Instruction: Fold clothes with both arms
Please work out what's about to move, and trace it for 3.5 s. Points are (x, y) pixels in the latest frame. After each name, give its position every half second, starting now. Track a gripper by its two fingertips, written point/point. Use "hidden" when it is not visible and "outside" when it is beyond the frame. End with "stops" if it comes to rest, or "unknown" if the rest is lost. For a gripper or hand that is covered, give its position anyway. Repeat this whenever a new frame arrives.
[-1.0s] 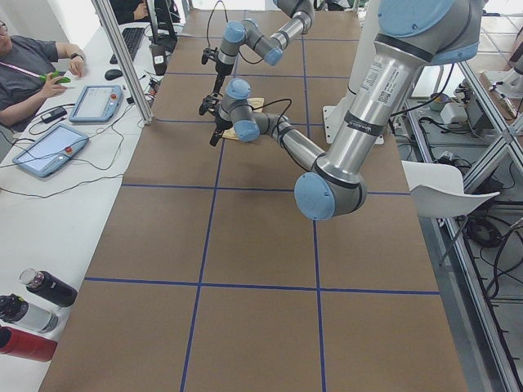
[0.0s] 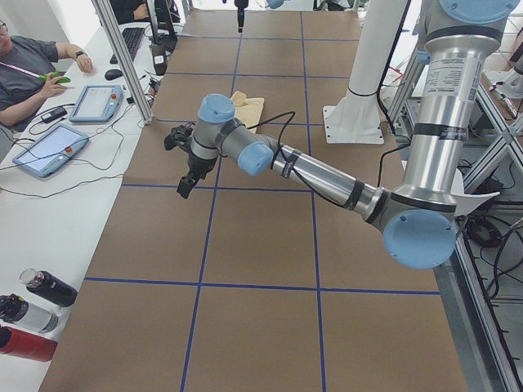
robot's left gripper: (185, 197)/(201, 180) (194, 245)/(208, 222) (218, 266)/(227, 239) (246, 275)/(251, 245) (248, 276)/(253, 247) (240, 268)/(247, 240) stops
robot's right gripper: (241, 34)/(240, 25) (263, 8)/outside (278, 5)/outside (276, 7)/(276, 1) stops

